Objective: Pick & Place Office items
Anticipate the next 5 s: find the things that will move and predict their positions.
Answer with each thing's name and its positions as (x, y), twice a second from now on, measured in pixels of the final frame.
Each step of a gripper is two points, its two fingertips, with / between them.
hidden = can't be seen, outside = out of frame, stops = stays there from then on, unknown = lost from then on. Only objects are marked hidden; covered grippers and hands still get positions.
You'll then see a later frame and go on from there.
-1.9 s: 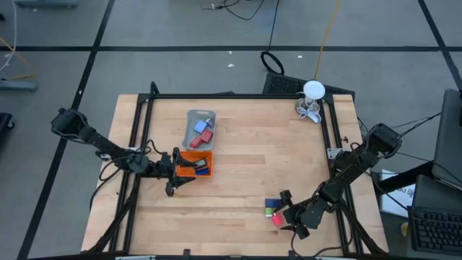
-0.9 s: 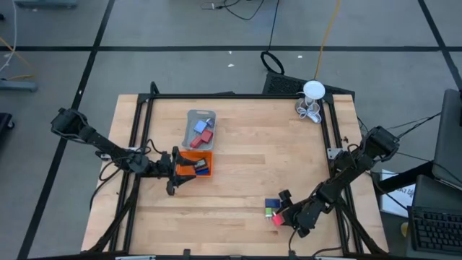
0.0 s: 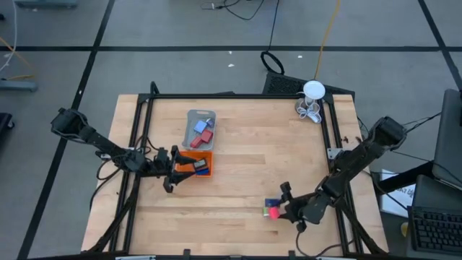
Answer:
pink charger plug: (274, 213) (270, 194) (266, 175) (262, 155) (268, 153) (273, 152) stops
robot's left gripper: (197, 162)/(195, 173) (197, 153)/(197, 159) (203, 147)/(206, 150) (225, 141)/(230, 145) (251, 146)/(255, 153) (264, 146)/(272, 156) (266, 145)/(274, 154) (266, 143)/(274, 152) (268, 143)/(276, 151) (270, 144)/(277, 151) (271, 147)/(276, 151)
robot's right gripper: (275, 216)/(272, 207) (267, 188)/(266, 179) (260, 170)/(261, 162) (261, 158)/(262, 149) (271, 154)/(273, 146) stops

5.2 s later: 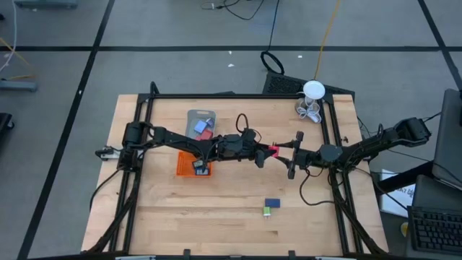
pink charger plug: (274, 151) (273, 150) (272, 146) (266, 142) (241, 135) (222, 129) (212, 128) (206, 133) (206, 134) stops
robot's left gripper: (272, 147)/(275, 151) (272, 148)/(275, 151) (273, 146)/(275, 150) (268, 139)/(271, 144) (237, 132)/(240, 137) (220, 127)/(224, 130) (210, 124)/(214, 126) (203, 131)/(207, 132) (201, 135)/(205, 136) stops
robot's right gripper: (272, 154)/(274, 145) (272, 154)/(274, 145) (272, 154)/(274, 143) (278, 155)/(280, 142) (284, 160)/(284, 149) (288, 159)/(287, 149) stops

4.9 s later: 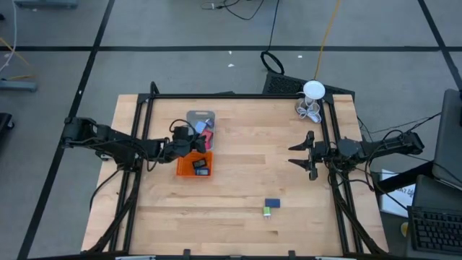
pink charger plug: (206, 136) (205, 142) stops
dark blue box: (272, 203) (272, 203) (272, 203) (272, 203) (272, 203) (272, 203) (273, 204) (275, 202) (276, 185) (279, 160) (275, 148)
robot's right gripper: (289, 159)/(288, 149) (289, 158)/(289, 149) (287, 180)/(283, 170) (274, 195)/(273, 184) (273, 210)/(272, 200) (274, 212)/(273, 198) (274, 209)/(273, 199) (275, 208)/(274, 199) (276, 191)/(276, 183) (279, 164)/(281, 156) (273, 150)/(275, 143)

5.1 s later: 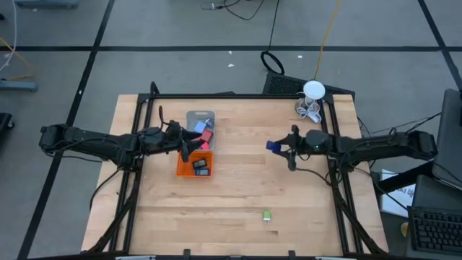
dark blue box: (274, 147) (273, 156) (273, 160) (273, 158) (271, 156) (265, 156) stops
robot's left gripper: (202, 134)/(205, 141) (203, 130)/(207, 135) (218, 139)/(221, 143) (244, 149)/(248, 156) (259, 154)/(265, 162) (261, 156)/(266, 162) (260, 157)/(266, 164) (260, 157)/(265, 162) stops
robot's right gripper: (272, 150)/(273, 143) (273, 160)/(271, 153) (273, 165)/(271, 157) (272, 163)/(272, 154) (270, 161)/(271, 152) (262, 160)/(264, 152) stops

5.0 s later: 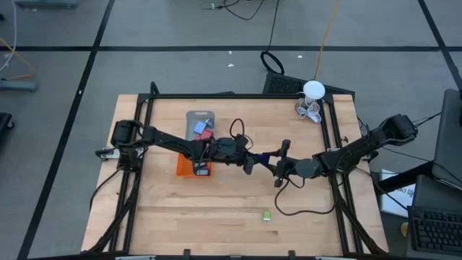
dark blue box: (262, 158) (258, 155) (247, 155) (237, 157) (233, 165) (205, 158) (187, 159) (185, 161) (185, 162) stops
robot's left gripper: (261, 158)/(262, 160) (258, 155)/(259, 157) (246, 155)/(247, 157) (231, 152)/(233, 154) (236, 170)/(237, 173) (203, 156)/(204, 158) (184, 159)/(186, 161) (187, 161)/(189, 163) (187, 162)/(190, 164) stops
robot's right gripper: (260, 161)/(262, 153) (264, 166)/(265, 155) (279, 167)/(278, 157) (286, 163)/(285, 153) (286, 163)/(285, 153) (286, 163)/(285, 153) (286, 163)/(285, 153) (286, 163)/(285, 153) (286, 163)/(285, 153) (286, 163)/(285, 153) (285, 177)/(281, 166)

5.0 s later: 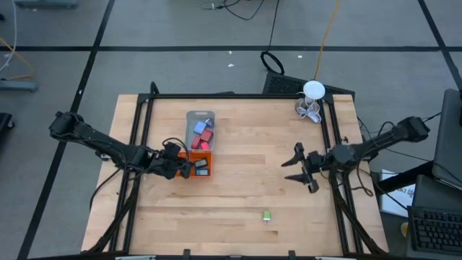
green charger plug: (266, 216) (266, 216) (266, 216) (264, 215) (260, 213) (257, 211) (257, 207) (255, 187) (256, 169) (257, 164) (258, 168)
robot's left gripper: (186, 159)/(194, 163) (189, 159)/(196, 163) (192, 159)/(199, 163) (194, 160)/(201, 163) (194, 160)/(201, 163) (194, 160)/(201, 163) (195, 157)/(201, 160) (213, 158)/(216, 166) (217, 161)/(220, 170) (219, 159)/(222, 170) (239, 162)/(241, 174)
robot's right gripper: (285, 177)/(281, 166) (277, 205)/(272, 191) (268, 225)/(263, 210) (265, 219)/(262, 208) (264, 215)/(262, 210) (261, 209)/(261, 209) (261, 205)/(261, 205) (258, 184)/(258, 184) (262, 165)/(262, 165) (261, 162)/(261, 162) (261, 168)/(261, 168)

